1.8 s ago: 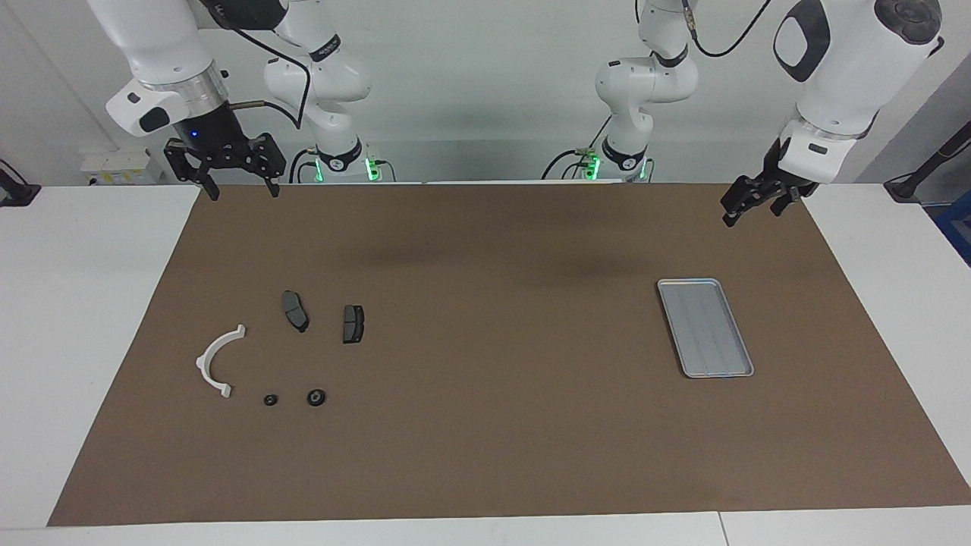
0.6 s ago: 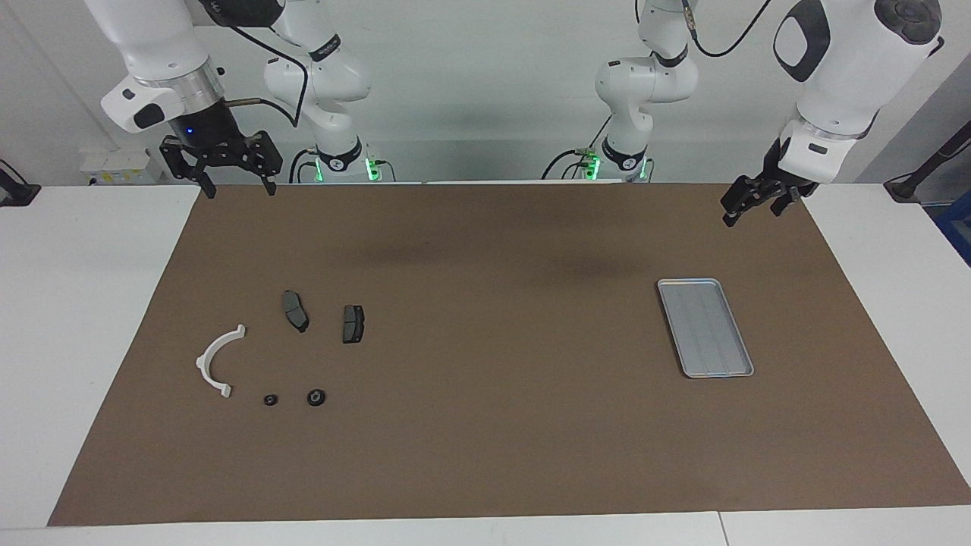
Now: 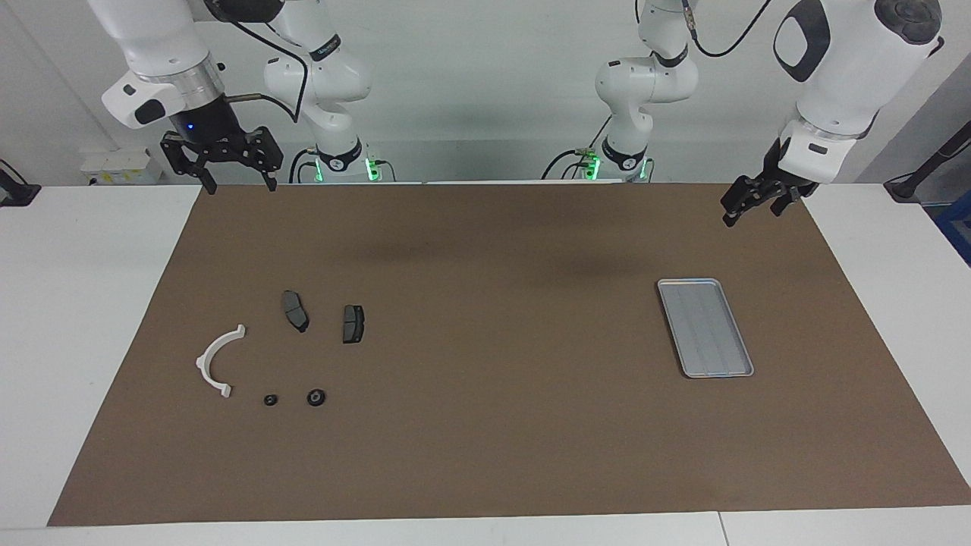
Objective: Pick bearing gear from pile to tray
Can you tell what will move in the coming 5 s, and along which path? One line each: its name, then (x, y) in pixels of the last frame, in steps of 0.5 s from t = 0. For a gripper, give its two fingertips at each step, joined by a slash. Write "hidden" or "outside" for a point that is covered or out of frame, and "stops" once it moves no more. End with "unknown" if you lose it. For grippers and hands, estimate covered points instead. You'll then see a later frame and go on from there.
larger black bearing gear: (316, 397) (316, 397) (316, 397) (316, 397) (316, 397) (316, 397) (316, 397) (316, 397) (315, 399) (317, 386) (353, 316)
robot's right gripper: (215, 190)/(271, 187) (219, 190)/(275, 187) (238, 270)/(291, 266) (269, 343)/(316, 340) (284, 373)/(328, 374) (288, 387)/(332, 389) (292, 395)/(333, 397) (297, 397)/(331, 399) (302, 403)/(319, 404) (304, 396)/(320, 397) (338, 314)/(357, 316)

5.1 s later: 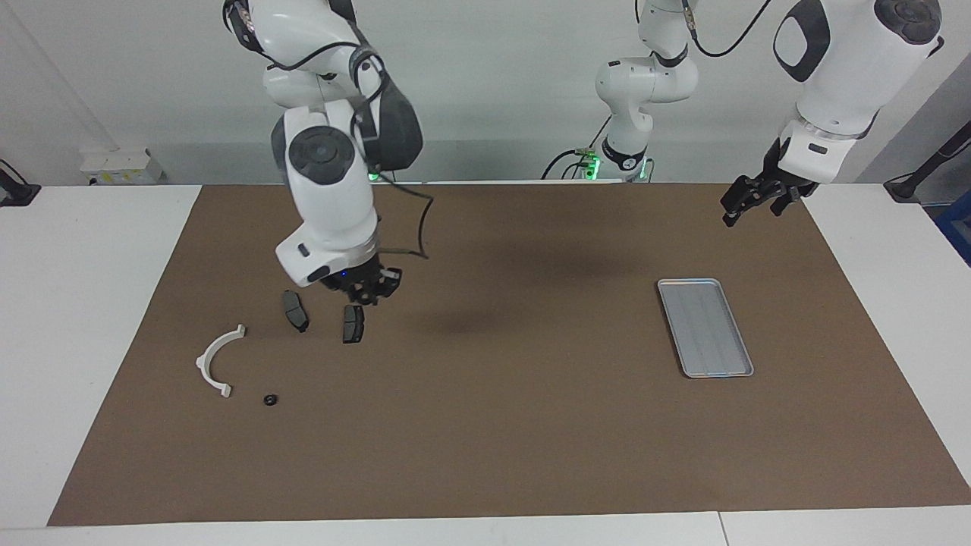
larger black bearing gear: (364, 299) (498, 246) (542, 277) (544, 307) (537, 314) (531, 311) stops
robot's left gripper: (732, 221)/(776, 211) (732, 221)/(776, 211) (732, 221)/(776, 211) (732, 221)/(775, 211) (731, 221)/(774, 211) (723, 227)/(764, 215) (605, 284)/(640, 266) (522, 322)/(554, 304) (519, 325)/(550, 306) (518, 323)/(543, 308) (525, 322)/(540, 313)
robot's right gripper: (356, 298)/(375, 300) (491, 239)/(507, 246) (530, 274)/(544, 281) (535, 310)/(549, 317) (528, 314)/(543, 322) (442, 301)/(486, 317) (286, 349)/(339, 344) (243, 383)/(292, 379) (249, 395)/(295, 392) (245, 403)/(291, 400) (246, 404)/(287, 403)

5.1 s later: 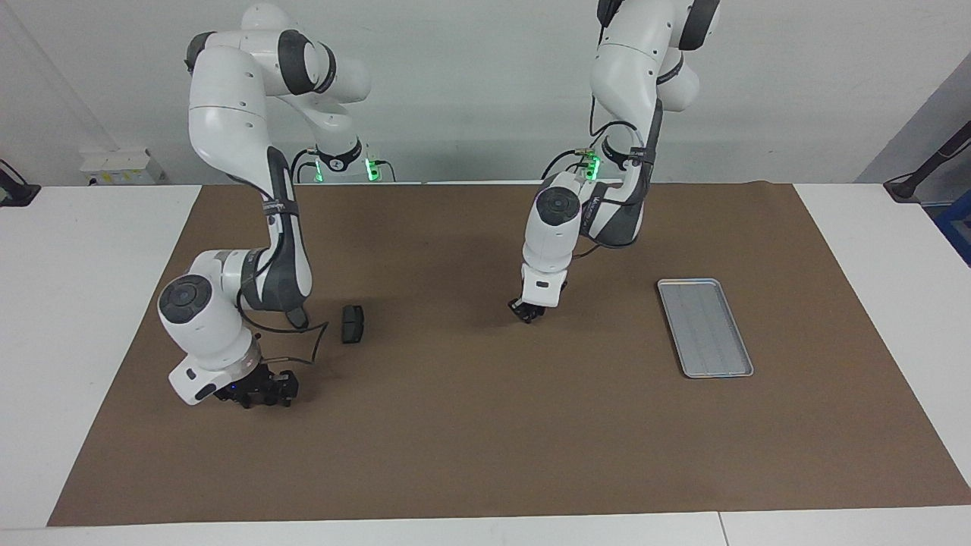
larger black bearing gear: (528, 314) (580, 314) (687, 303) (696, 303) (692, 302) stops
smaller black bearing gear: (270, 400) (270, 400) (269, 400) (303, 328) (464, 255) (531, 273) (542, 312) stops
robot's left gripper: (527, 322)/(538, 315) (585, 321)/(596, 314) (688, 309)/(701, 305) (698, 308)/(711, 305) (693, 305)/(705, 302) (688, 305)/(700, 301) (684, 306)/(707, 299) (673, 314)/(701, 303) (600, 314)/(629, 299) (534, 325)/(560, 309) (528, 325)/(548, 313)
robot's right gripper: (248, 405)/(286, 403) (259, 405)/(277, 405) (262, 402)/(273, 402) (296, 328)/(309, 329) (456, 253)/(467, 257) (523, 272)/(532, 277) (535, 314)/(544, 319) (532, 321)/(540, 325) (491, 316)/(526, 336) (362, 283)/(413, 288) (271, 284)/(326, 282)

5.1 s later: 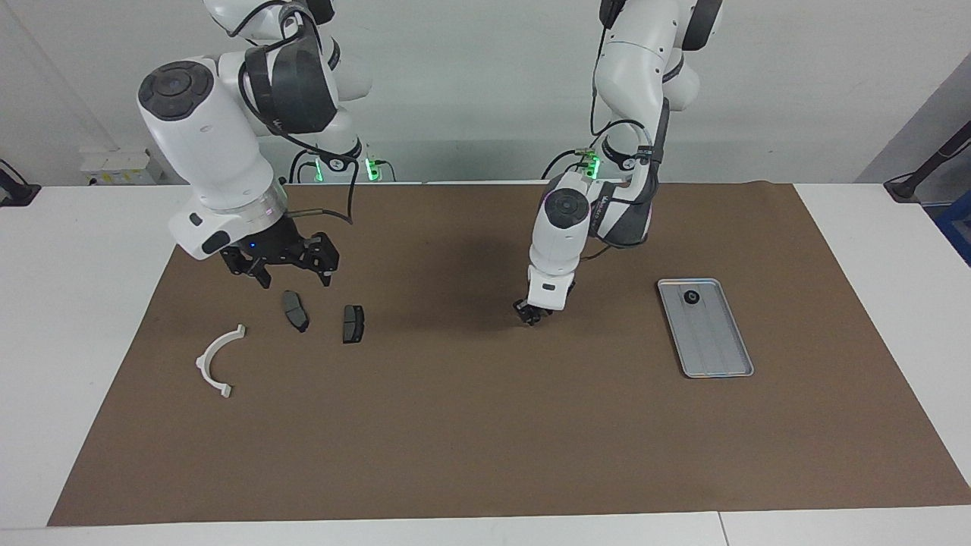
smaller black bearing gear: (536, 317) (536, 317) (536, 317) (575, 320) (639, 325) (689, 329) (704, 334) stops
robot's left gripper: (529, 324)/(547, 314) (530, 325)/(547, 315) (530, 324)/(542, 316) (550, 326)/(558, 320) (697, 322)/(706, 318) (705, 332)/(714, 328) (703, 338)/(712, 335) (702, 338)/(710, 334) (694, 338)/(717, 328) (719, 266)/(755, 252) (725, 239)/(762, 226)
robot's right gripper: (268, 283)/(323, 282) (226, 257)/(282, 255) (227, 206)/(281, 204) (225, 201)/(279, 200) stops

